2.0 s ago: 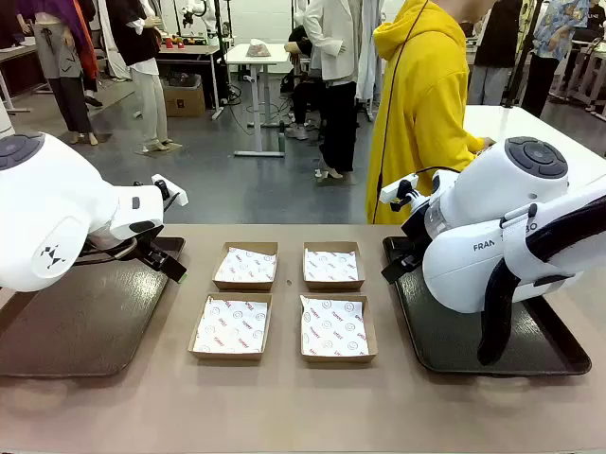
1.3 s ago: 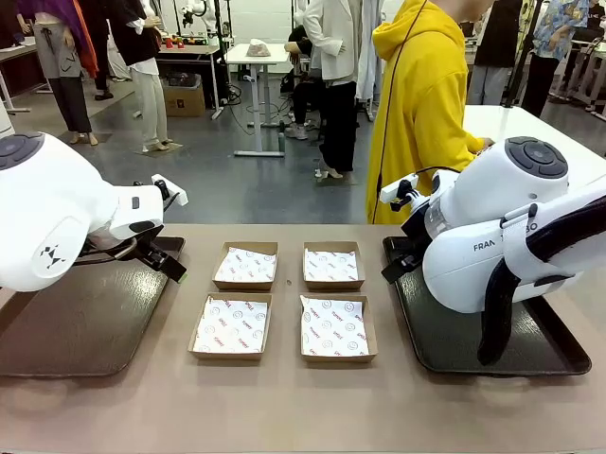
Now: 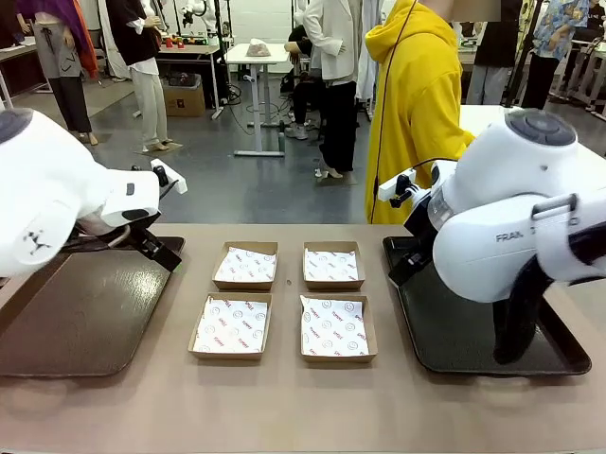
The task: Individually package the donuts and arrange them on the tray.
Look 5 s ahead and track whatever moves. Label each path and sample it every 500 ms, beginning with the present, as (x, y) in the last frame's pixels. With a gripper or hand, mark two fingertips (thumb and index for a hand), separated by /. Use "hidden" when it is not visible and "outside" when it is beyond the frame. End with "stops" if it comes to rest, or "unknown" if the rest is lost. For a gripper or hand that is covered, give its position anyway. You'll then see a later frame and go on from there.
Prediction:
small black serving tray: hidden hidden hidden hidden (448, 171) (396, 173) (344, 175) (302, 178) (296, 185) (287, 191) (279, 199)
red glazed donut: hidden hidden hidden hidden (443, 170) (385, 170) (327, 170) (280, 172) (272, 180) (261, 190) (253, 200)
yellow sprinkled donut: hidden hidden hidden hidden (419, 160) (375, 159) (331, 159) (295, 160) (284, 166) (268, 171) (258, 180)
dark donut with pink and white sprinkles: hidden hidden (471, 144) hidden (443, 154) (404, 158) (365, 162) (333, 166) (327, 170) (314, 174) (305, 180)
chocolate donut with golden topping: hidden hidden hidden hidden (467, 164) (415, 169) (363, 174) (322, 179) (319, 186) (313, 193) (306, 200)
hand on the left: outside outside outside (461, 173)/(455, 179) (414, 177)/(403, 181) (357, 172)/(347, 175) (299, 167)/(291, 168) (251, 164)/(244, 165) (237, 172)/(230, 175) (218, 183)/(210, 187) (209, 194)/(201, 199)
hand on the right: outside outside outside (482, 143)/(492, 144) (472, 156)/(481, 160) (432, 165)/(441, 170) (392, 174)/(400, 179) (360, 181)/(369, 188) (360, 183)/(369, 191) (353, 188)/(364, 194) (345, 193)/(357, 198)
robot's left gripper: (177, 268)/(148, 244) (138, 261)/(111, 230) (128, 260)/(100, 228) (139, 254)/(111, 238) (105, 202)/(98, 234) (45, 212)/(52, 258) (39, 235)/(42, 281) stops
robot's right gripper: (426, 258)/(395, 283) (461, 255)/(429, 290) (471, 256)/(439, 293) (456, 248)/(425, 261) (541, 200)/(552, 161) outside (598, 328)/outside (593, 320)/outside stops

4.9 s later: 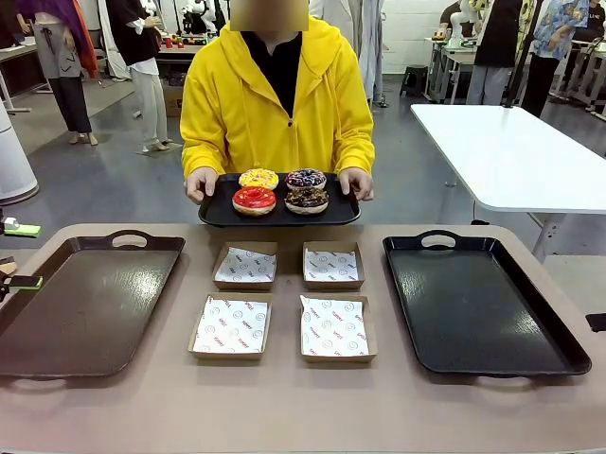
small black serving tray: (279, 200) (277, 198) (285, 190) (293, 183) (298, 179) (298, 176) (298, 173) stops
red glazed donut: (254, 201) (252, 199) (260, 189) (269, 182) (274, 177) (276, 173) (276, 170) stops
yellow sprinkled donut: (259, 180) (257, 179) (265, 172) (273, 166) (278, 162) (279, 160) stops
dark donut with pink and white sprinkles: (306, 180) (303, 179) (311, 173) (318, 167) (321, 163) (321, 161) (320, 159) stops
chocolate donut with golden topping: (307, 201) (304, 198) (310, 189) (317, 183) (321, 178) (322, 174) (321, 171) stops
hand on the left: (209, 194)/(202, 200) (207, 192)/(200, 198) (217, 183)/(210, 188) (227, 177)/(220, 181) (234, 174)/(227, 178) (235, 172)/(229, 177) stops
hand on the right: (346, 193)/(358, 199) (344, 191)/(355, 197) (348, 184)/(360, 190) (352, 178)/(364, 183) (355, 177)/(366, 181) (354, 177)/(366, 180) (353, 175)/(365, 178) (354, 174)/(366, 177) (355, 174)/(366, 177) outside outside
robot's right gripper: (592, 324)/outside (592, 324)/outside (592, 324)/outside (571, 304)/(592, 262) (470, 235)/(447, 201) (438, 244)/(397, 231) (434, 247)/(393, 236) (433, 247)/(392, 235) (426, 250)/(385, 239) (401, 231)/(360, 220) (377, 230)/(336, 225)

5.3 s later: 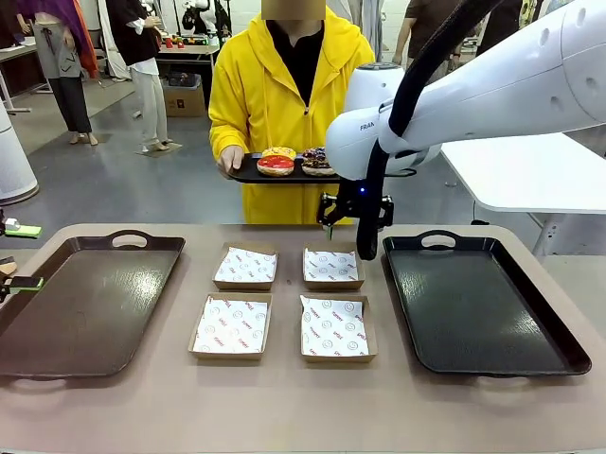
paper-lined cardboard box: (333, 266) (333, 266) (333, 266) (333, 266) (333, 266) (333, 266) (333, 266) (336, 261) (329, 243) (332, 217) (331, 210)
hand on the left: (236, 167)/(230, 173) (238, 170)/(231, 174) (239, 171)/(232, 175) (238, 172)/(231, 176) (238, 173)/(230, 177) (239, 174)/(231, 178) (240, 174)/(232, 178) (239, 174)/(231, 178) (235, 169)/(225, 176) (275, 143)/(283, 142) (313, 154)/(328, 155)
robot's right gripper: (370, 240)/(330, 237) (375, 252)/(337, 252) (375, 255)/(338, 255) (378, 257)/(340, 257) (378, 262)/(341, 261) (365, 268)/(353, 268) (360, 269)/(357, 268) (362, 263)/(361, 263) (358, 242)/(358, 242) (364, 212)/(364, 212) (361, 204)/(360, 204)

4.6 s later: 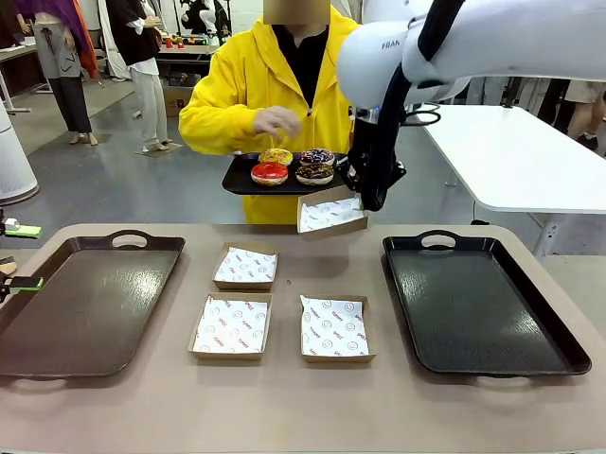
small black serving tray: (294, 175) (294, 175) (296, 176) (298, 176) (302, 179) (305, 178) (295, 180) (281, 183) (280, 184) (290, 179) (300, 175)
red glazed donut: (270, 173) (270, 173) (272, 174) (275, 175) hidden hidden (273, 179) (258, 183) (258, 183) (267, 178) (277, 174)
yellow sprinkled donut: (276, 158) (276, 158) (277, 159) (277, 160) hidden hidden (277, 164) (263, 168) (262, 168) (271, 164) (281, 160)
dark donut with pink and white sprinkles: (316, 158) (316, 157) (305, 154) (301, 162) (323, 204) (326, 210) (350, 207) (415, 214) (450, 238) (454, 243) (454, 242)
chocolate donut with golden topping: (314, 174) (315, 171) (317, 173) (320, 174) (324, 176) (327, 176) (318, 179) (304, 182) (303, 181) (312, 177) (322, 173)
paper-lined cardboard box: (332, 212) (330, 210) (330, 210) (330, 210) (330, 211) (330, 211) (357, 207) (425, 214) (460, 236) (464, 241) (464, 240)
hand on the left: (285, 136)/(297, 133) (320, 159)/(335, 161) (303, 156)/(325, 154) (296, 163)/(321, 159) (317, 194)/(336, 200) (275, 182)/(290, 189) (223, 173)/(220, 186) (218, 180)/(211, 184) (216, 180)/(209, 185) (226, 175)/(218, 180) (237, 171)/(229, 174)
hand on the right: outside outside outside outside outside outside outside (342, 184)/(352, 187) (341, 183)/(351, 186) (350, 179)/(360, 181) (359, 176)/(368, 178)
robot's left gripper: (40, 238)/(41, 284) (40, 238)/(41, 284) (40, 238)/(41, 284) (40, 238)/(41, 284) (40, 238)/(41, 284) (40, 238)/(41, 284) (45, 236)/(44, 282) (103, 189)/(82, 229) (174, 192)/(136, 215) (205, 215)/(165, 227) (228, 240)/(189, 245)
robot's right gripper: (363, 207)/(362, 207) (361, 205)/(361, 205) (361, 205)/(361, 205) (361, 205)/(361, 205) (361, 205)/(361, 205) (361, 205)/(361, 205) (374, 200)/(373, 200) (465, 208)/(464, 208) (497, 234)/(496, 234) stops

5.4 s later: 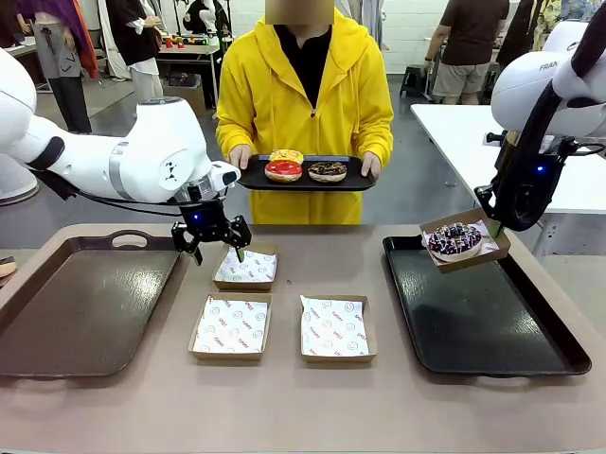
dark donut with pink and white sprinkles: (454, 242) (454, 242) (454, 242) (455, 251) (450, 257) (448, 261) stops
paper-lined cardboard box: (464, 240) (464, 240) (464, 240) (464, 249) (459, 256) (457, 260) (456, 264) stops
paper-lined cardboard box: (246, 266) (246, 266) (246, 266) (246, 266) (246, 266) (246, 266) (246, 266) (246, 266) (246, 266) (246, 265) (251, 235)
robot's left gripper: (241, 260)/(202, 263) (239, 256)/(200, 259) (238, 256)/(200, 259) (236, 255)/(198, 256) (240, 259)/(203, 259) (242, 262)/(205, 261) (235, 264)/(211, 264) (234, 267)/(213, 266) (225, 268)/(222, 268) (223, 265)/(223, 265) (224, 232)/(223, 232)
robot's right gripper: (495, 236)/(494, 236) (495, 236)/(494, 236) (495, 236)/(494, 236) (494, 246)/(493, 246) (487, 252)/(487, 252) (482, 259)/(481, 259) (497, 262)/(467, 257) (501, 261)/(462, 255) (502, 261)/(462, 254) (505, 258)/(465, 249) (576, 237)/(552, 205)

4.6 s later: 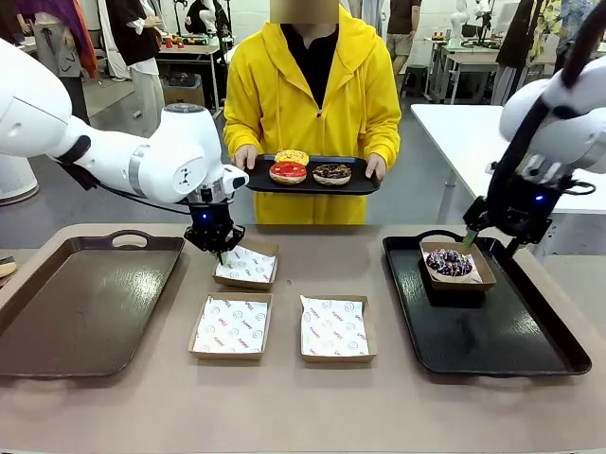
small black serving tray: (310, 175) (310, 175) (310, 176) (310, 177) (310, 178) (310, 178) (308, 178) (303, 180) (299, 183) (294, 186) (291, 185)
red glazed donut: (288, 172) (288, 171) (288, 173) (288, 174) (289, 175) (289, 176) (288, 177) (283, 178) (278, 181) (274, 184) (270, 183)
yellow sprinkled donut: (292, 159) (292, 158) (292, 159) (286, 149) (281, 140) (268, 167) (258, 197) (259, 199) (258, 198) (252, 194) (206, 189)
chocolate donut with golden topping: (331, 174) (331, 173) (332, 175) (332, 176) (332, 177) (332, 177) (330, 178) (325, 179) (321, 181) (316, 185) (313, 183)
paper-lined cardboard box: (246, 264) (252, 228) (251, 198) (253, 198) (254, 198) (255, 199) (255, 200) (255, 199) (253, 199) (245, 195) (199, 187)
hand on the left: (250, 167)/(241, 172) (252, 164)/(241, 171) (276, 146)/(292, 141) (271, 144)/(289, 138) (266, 143)/(287, 135) (254, 168)/(281, 169) (244, 193)/(274, 200) outside outside outside (229, 178)/(221, 180)
hand on the right: (368, 176)/(378, 180) (367, 177)/(378, 180) (367, 178)/(378, 181) (367, 179)/(377, 182) (367, 180)/(377, 182) (367, 180)/(376, 183) (365, 179)/(375, 183) (361, 180)/(371, 184) (357, 183)/(366, 186) (352, 186)/(361, 189) (348, 185)/(358, 187)
robot's left gripper: (222, 261)/(222, 261) (225, 225)/(224, 225) (223, 194)/(223, 194) (226, 192)/(226, 192) (227, 191)/(226, 191) (227, 191)/(226, 191) (227, 191)/(226, 191) (227, 191)/(226, 191) (227, 191)/(226, 191) (227, 191)/(227, 191) (172, 174)/(172, 174)
robot's right gripper: (509, 256)/(470, 243) (597, 239)/(579, 203) outside outside outside outside outside outside outside outside (580, 250)/(559, 216)

